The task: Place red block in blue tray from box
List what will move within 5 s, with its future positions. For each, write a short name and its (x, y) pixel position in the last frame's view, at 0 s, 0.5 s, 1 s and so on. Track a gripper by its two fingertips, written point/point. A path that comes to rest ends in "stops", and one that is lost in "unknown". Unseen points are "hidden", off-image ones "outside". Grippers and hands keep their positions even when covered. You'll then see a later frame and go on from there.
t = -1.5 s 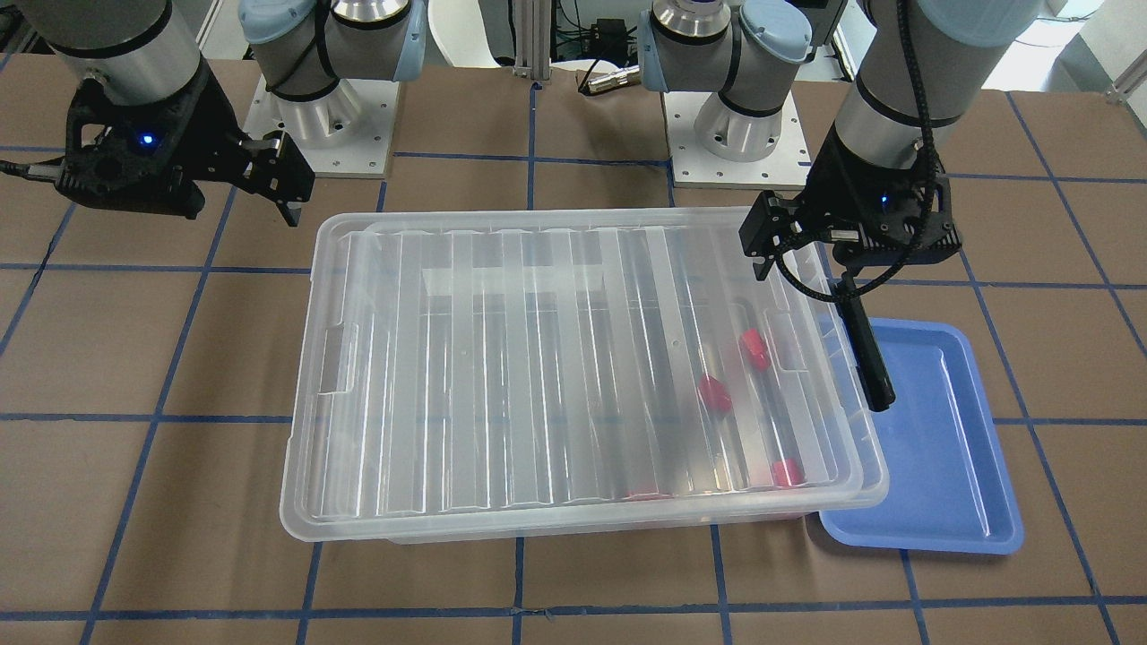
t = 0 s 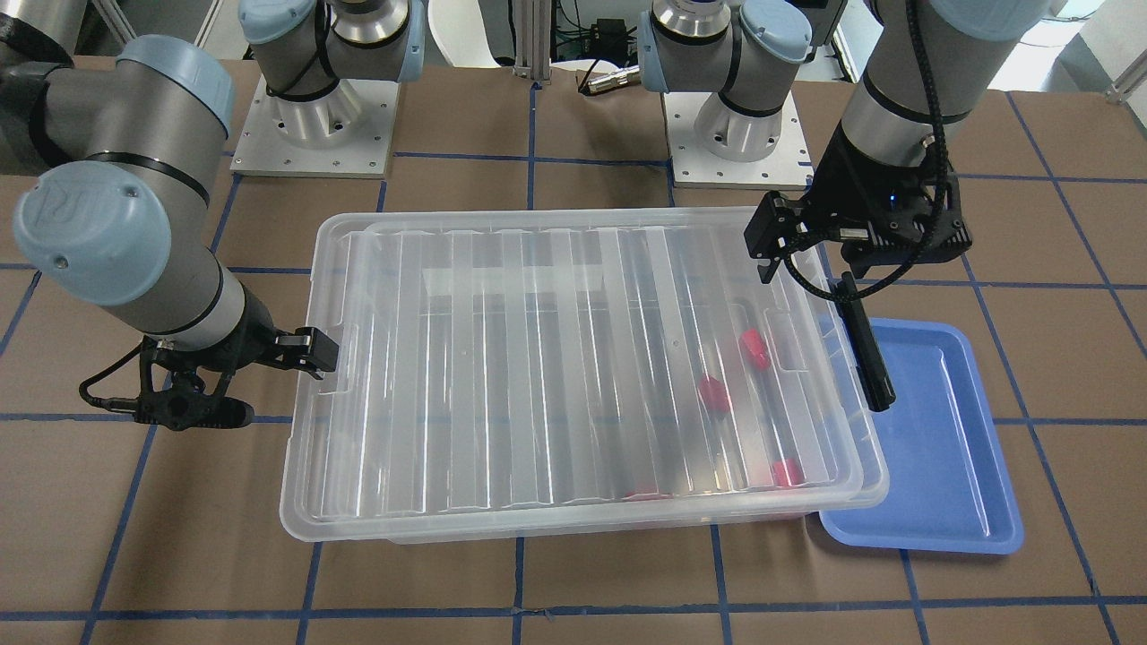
clear plastic box lid: (566, 364) (555, 364) (516, 365) (477, 366) (450, 366) (425, 366) (403, 366) (392, 365) stops
robot's left gripper: (850, 272)/(766, 277) (850, 272)/(766, 277) (850, 272)/(766, 277) (850, 272)/(766, 277) (850, 273)/(766, 277) (859, 279)/(777, 284) (880, 286)/(807, 301) (835, 311)/(784, 345) (778, 329)/(735, 367) (751, 334)/(708, 370) (741, 357)/(697, 391)
robot's right gripper: (317, 370)/(236, 364) (309, 373)/(228, 372) (263, 377)/(180, 375) (225, 378)/(143, 372) (190, 378)/(107, 372) (166, 377)/(83, 371) (141, 374)/(57, 372) (122, 370)/(36, 368) (119, 363)/(32, 360) (118, 323)/(26, 321) (108, 254)/(9, 250)

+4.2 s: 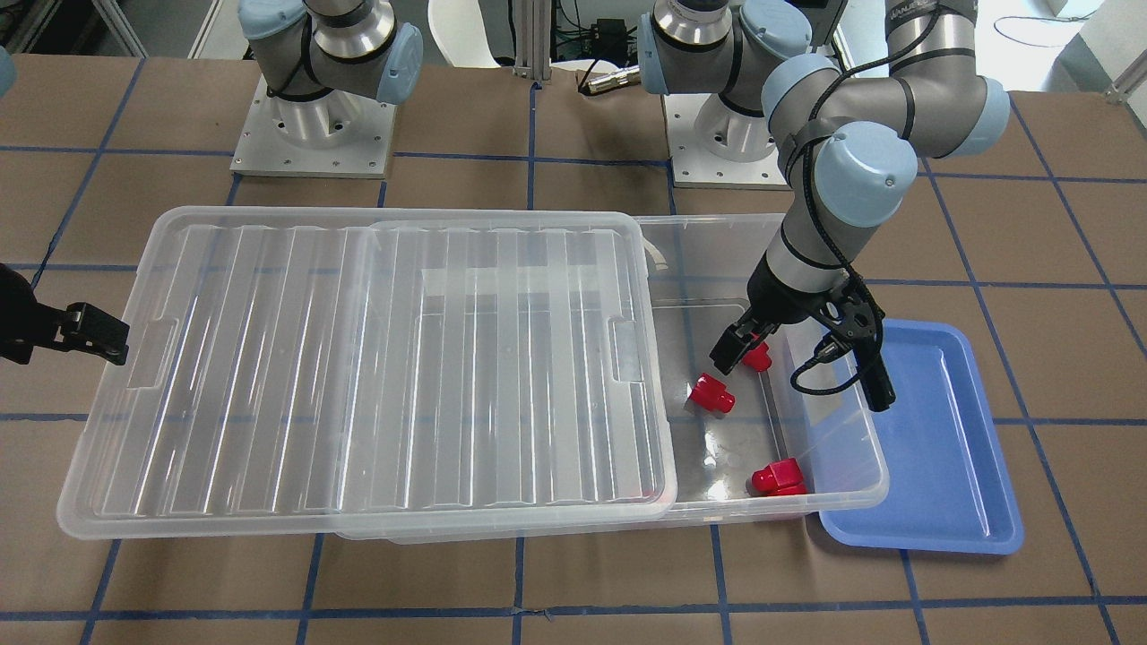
red block: (711, 392) (712, 394) (713, 396) (714, 398) (714, 400) (715, 402) (773, 394) (856, 381) (922, 375) (916, 399) (910, 423)
robot's left gripper: (766, 330)/(724, 368) (745, 340)/(701, 375) (738, 361)/(694, 395) (731, 365)/(688, 398) (724, 380)/(688, 409) (717, 394)/(700, 407) (737, 388)/(719, 401) (816, 366)/(796, 379) (951, 370)/(929, 379) (973, 407)/(951, 412) (945, 432)/(921, 435)
robot's right gripper: (119, 355)/(30, 353) (115, 298)/(20, 295) (110, 238)/(10, 233) (119, 233)/(21, 229) (125, 229)/(28, 226) (122, 226)/(25, 221) (122, 227)/(25, 223) (112, 234)/(15, 230) (72, 274)/outside (71, 317)/outside (107, 323)/(26, 328)

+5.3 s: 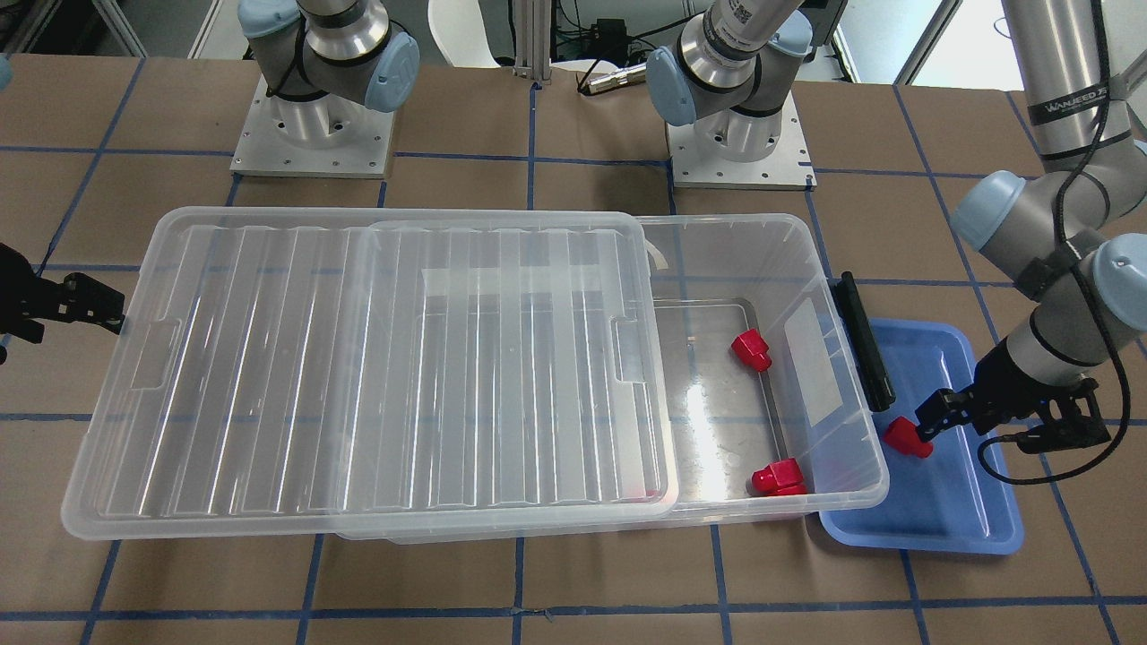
clear plastic box lid: (387, 364) (421, 364) (456, 364) (506, 364) (534, 364) (550, 364) (565, 364) stops
robot's left gripper: (970, 430)/(923, 436) (1032, 379)/(964, 388) (945, 321)/(862, 331) (863, 277)/(782, 291) (859, 254)/(778, 269) (854, 244)/(763, 238) (861, 237)/(770, 234) (862, 236)/(774, 238) stops
robot's right gripper: (121, 326)/(41, 332) (141, 327)/(63, 332) (193, 335)/(117, 336) (244, 338)/(169, 336) (278, 338)/(202, 334) (296, 337)/(221, 333) (303, 338)/(228, 332) (289, 326)/(210, 320) (278, 241)/(192, 236) (318, 215)/(231, 213) (324, 213)/(237, 212)

